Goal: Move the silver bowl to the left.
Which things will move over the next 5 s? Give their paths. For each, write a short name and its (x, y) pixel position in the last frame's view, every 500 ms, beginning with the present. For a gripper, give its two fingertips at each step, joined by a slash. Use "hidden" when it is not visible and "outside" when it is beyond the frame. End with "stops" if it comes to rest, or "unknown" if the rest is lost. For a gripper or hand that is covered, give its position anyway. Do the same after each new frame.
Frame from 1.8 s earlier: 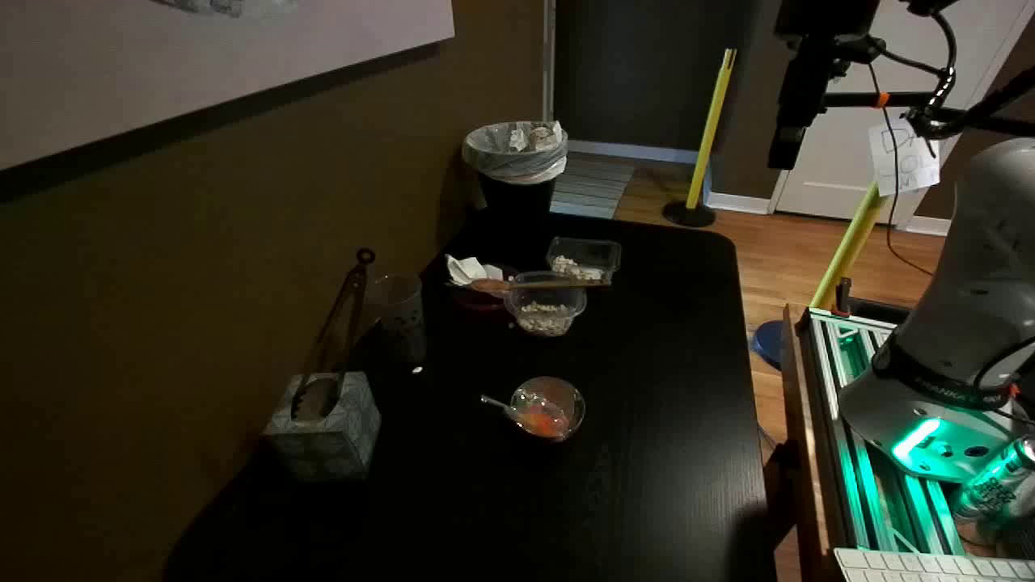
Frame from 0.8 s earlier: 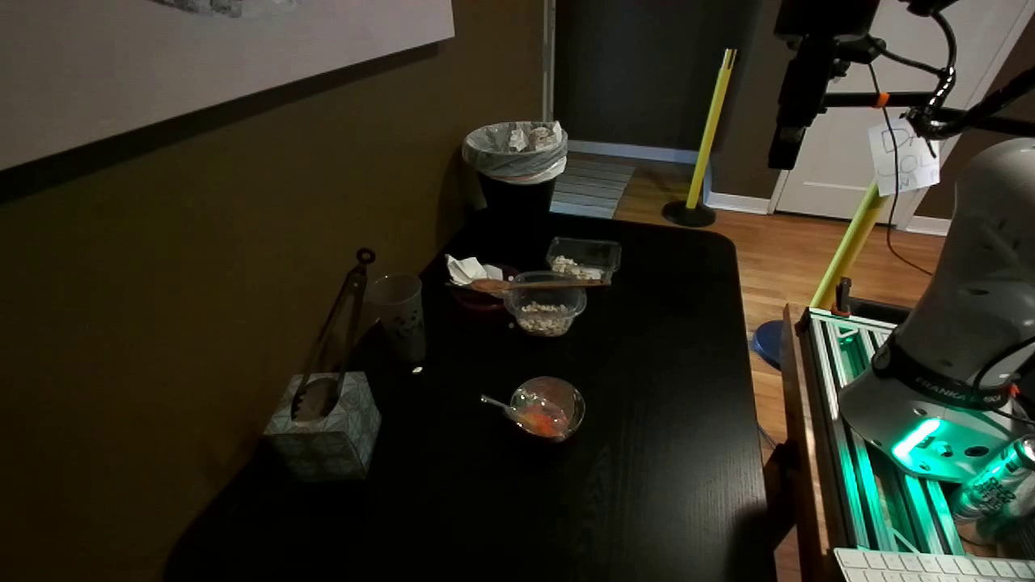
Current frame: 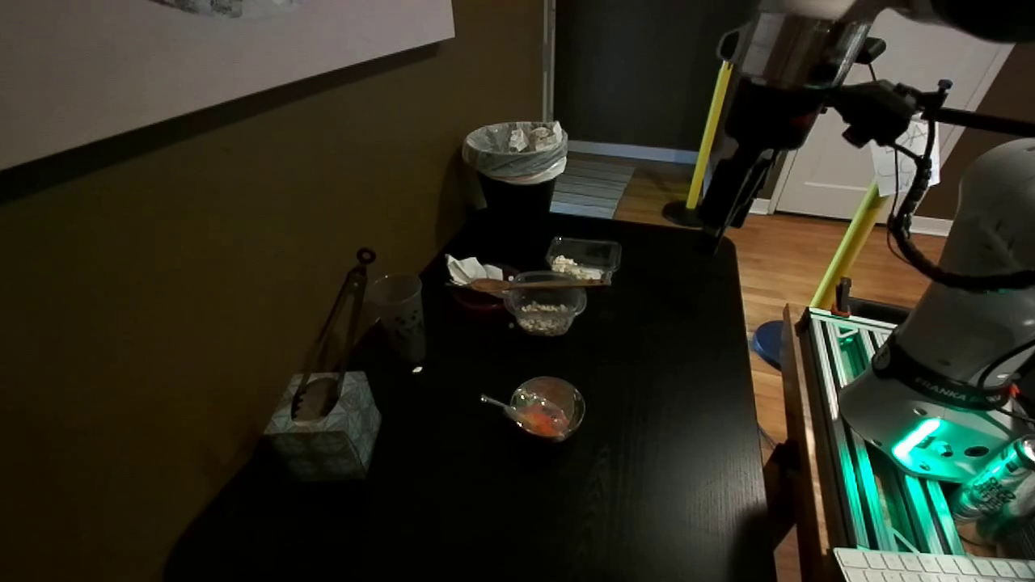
gripper: (728, 226)/(702, 252) (726, 246)/(698, 277) (698, 285)/(670, 315) (669, 345)/(637, 375) (654, 342)/(620, 369) (605, 361)/(568, 380) (594, 366)/(557, 384) (591, 360)/(559, 383) (590, 377)/(565, 397) (574, 392)/(567, 398) (561, 396)/(560, 397)

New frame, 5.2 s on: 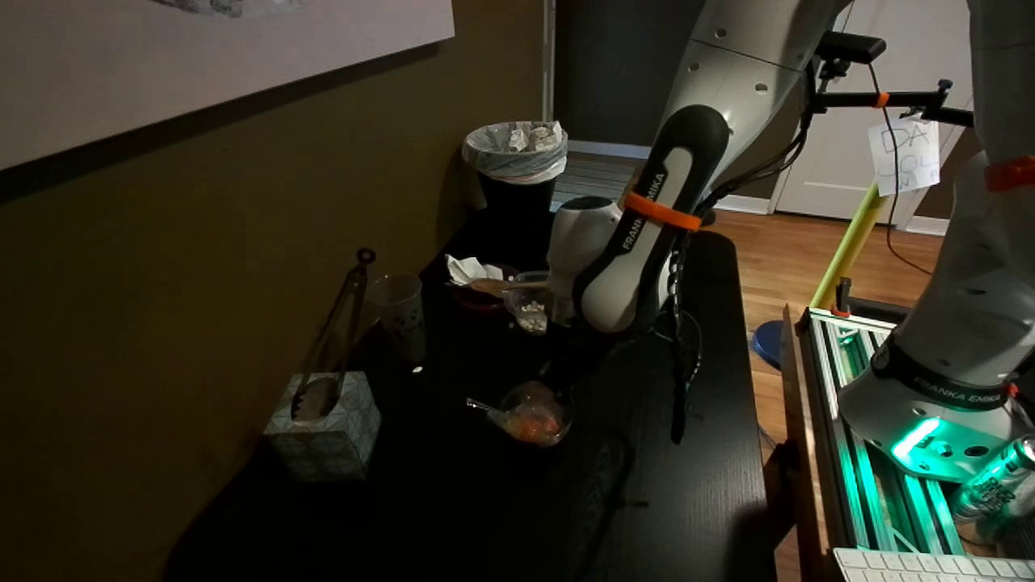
silver bowl with spoon and food scraps: (534, 415) (528, 406) (519, 394) (518, 394) (537, 443) (581, 520) (580, 529) (600, 577) hidden hidden hidden
gripper: (562, 400)/(561, 402) (560, 398)/(558, 399) (551, 389)/(549, 389) (551, 383)/(549, 384) (562, 425)/(560, 426) (596, 488)/(595, 491) (590, 486)/(589, 489) (611, 566)/(611, 569) outside outside outside

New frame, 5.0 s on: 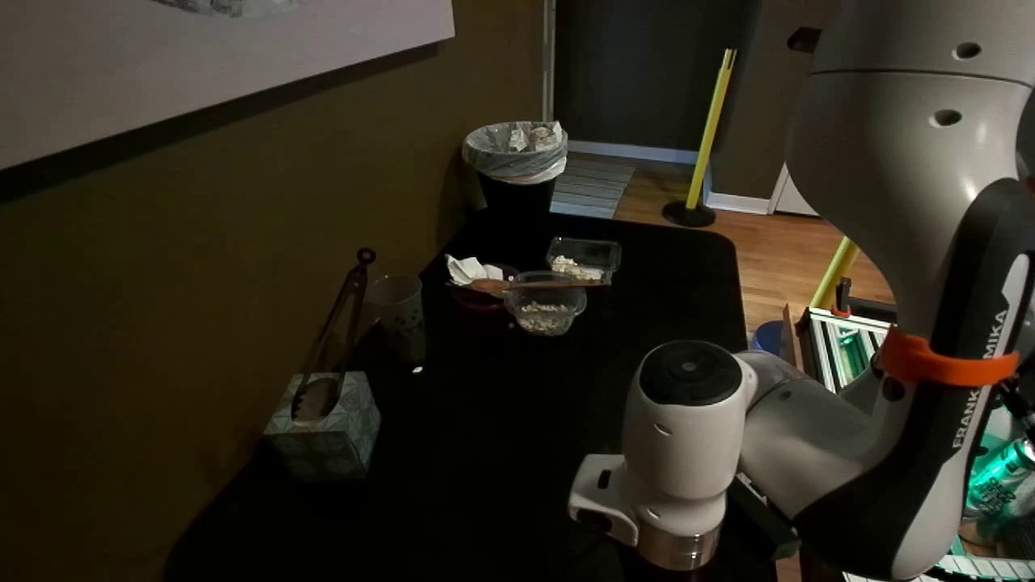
gripper: outside outside outside (623, 580)/outside (619, 580)/outside outside outside (647, 580)/outside (642, 551)/outside stops

